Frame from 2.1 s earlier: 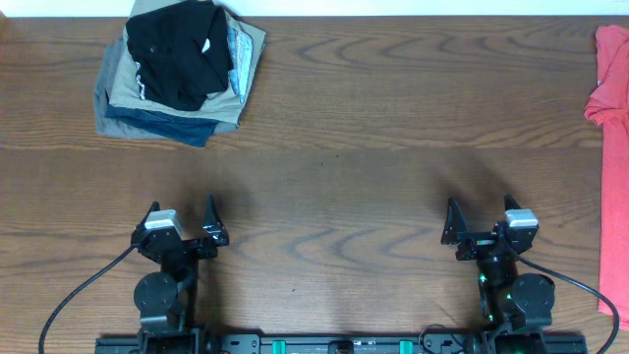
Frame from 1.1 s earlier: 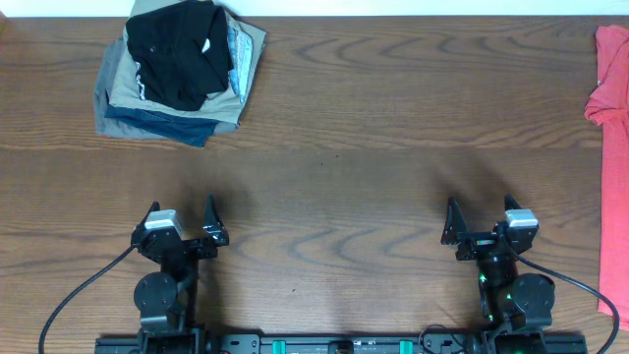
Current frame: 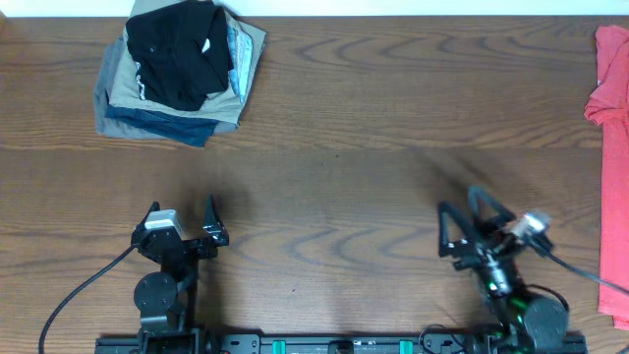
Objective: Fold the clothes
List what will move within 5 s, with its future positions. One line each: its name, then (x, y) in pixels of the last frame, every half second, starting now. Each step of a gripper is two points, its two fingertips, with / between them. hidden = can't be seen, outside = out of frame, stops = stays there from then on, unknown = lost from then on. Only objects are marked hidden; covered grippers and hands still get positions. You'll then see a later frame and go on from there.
coral red t-shirt: (618, 171) (618, 171) (618, 171) (618, 171) (618, 171) (618, 171) (618, 171) (618, 171) (618, 171) (576, 153) (442, 131)
robot's right gripper: (445, 202)/(472, 186) (490, 113)/(541, 119) (566, 34)/(627, 51) (600, 81)/outside (596, 106)/outside (589, 108)/(624, 121) (591, 100)/(623, 113) (593, 111)/(605, 116) (600, 112)/(600, 112) (460, 70)/(460, 70) (269, 145)/(269, 145)

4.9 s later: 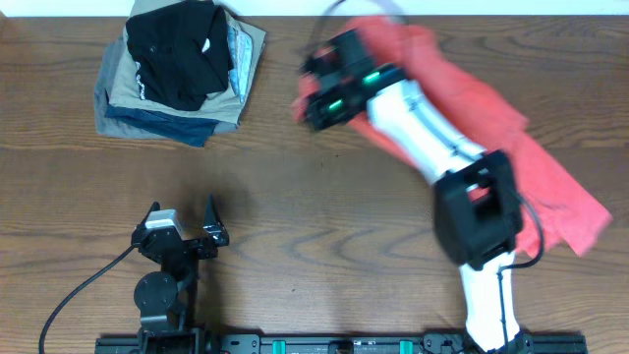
coral red t-shirt: (456, 130) (384, 135) (379, 157) (363, 189) stops
robot's right gripper: (294, 123)/(294, 123) (278, 182)/(278, 182) (267, 232)/(267, 232) (258, 266)/(258, 266) (293, 214)/(305, 206) (377, 151)/(422, 145) (479, 136)/(527, 152) (546, 147)/(588, 179) (531, 178)/(556, 201) (531, 193)/(551, 211) (542, 202)/(542, 202)

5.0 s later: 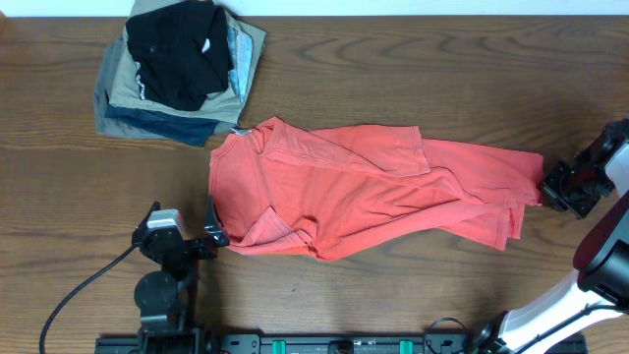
coral red t-shirt: (360, 190) (370, 186) (410, 160) (414, 159) (413, 160) (413, 160) (413, 160) (413, 160) (413, 160) (414, 161) (417, 163)
robot's right gripper: (542, 202)/(542, 202) (577, 128)/(577, 128) (613, 39)/(614, 40) (572, 61)/(605, 93) (556, 121)/(578, 139) (546, 135)/(566, 150) (532, 139)/(543, 147) (538, 141)/(538, 141) (554, 131)/(554, 131) (556, 151)/(556, 151) (576, 158)/(576, 158)

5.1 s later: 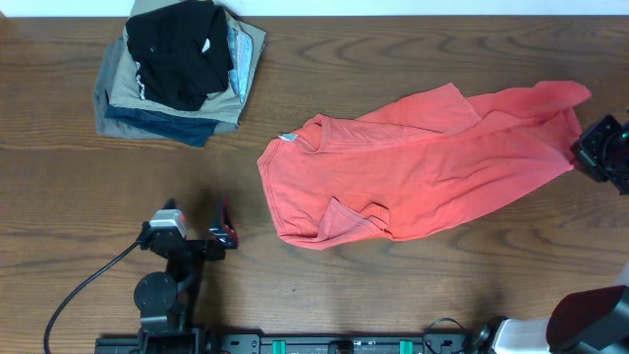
robot's left gripper: (176, 200)/(223, 198) (220, 196)/(260, 214) (263, 178)/(301, 192) (285, 181)/(326, 191) (306, 201)/(344, 213) (307, 199)/(343, 212) (312, 200)/(341, 211) (318, 204)/(346, 216) (319, 208)/(339, 216) (327, 211)/(328, 211) (326, 204)/(327, 205)
robot's right gripper: (575, 162)/(575, 162) (550, 190)/(550, 190) stops

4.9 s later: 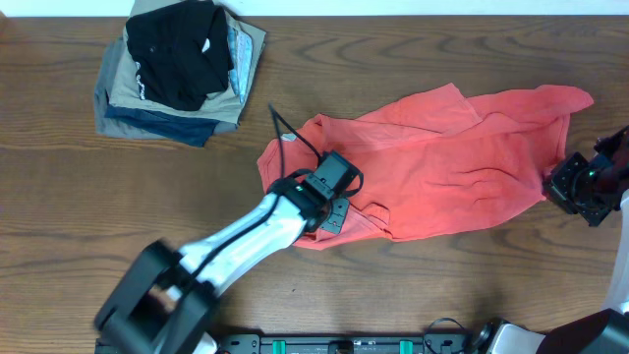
coral red t-shirt: (418, 167) (424, 164) (423, 176) (418, 192) stops
robot's left gripper: (327, 207)/(328, 207) (304, 194)/(305, 194) (241, 196)/(242, 196) (207, 202)/(233, 207) (248, 212)/(301, 220) (205, 213)/(254, 200) (240, 248)/(282, 236) (246, 245)/(283, 232) (251, 238)/(266, 233) (256, 242)/(257, 241) (237, 208)/(238, 208)
robot's right gripper: (546, 192)/(546, 192) (560, 187)/(560, 187) (579, 183)/(579, 183) (592, 178)/(592, 178) (586, 175)/(586, 175) stops

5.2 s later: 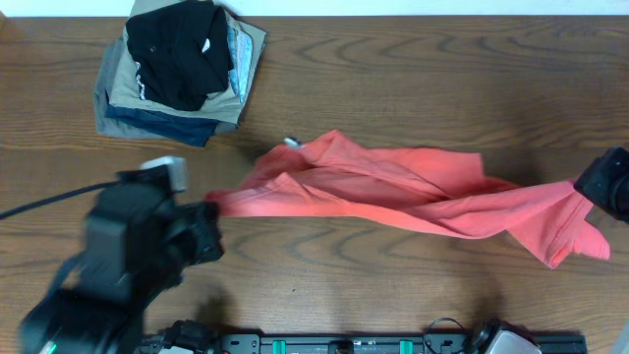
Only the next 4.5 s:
coral red t-shirt: (419, 195) (350, 232) (403, 150) (412, 91) (416, 75) (408, 107) (386, 139) (378, 163) (373, 169) (372, 168)
robot's left gripper: (213, 205)/(214, 205) (127, 179)/(128, 179) (235, 18)/(236, 17) outside (229, 79)/(230, 79) (196, 96)/(197, 96) (191, 189)/(192, 189) (194, 255)/(196, 255) (196, 270)/(198, 269) (187, 247)/(188, 247)
robot's right gripper: (588, 173)/(588, 173) (627, 138)/(627, 138) outside outside (615, 107)/(615, 107) (602, 142)/(602, 142) (574, 187)/(574, 187) (542, 221)/(542, 221) stops

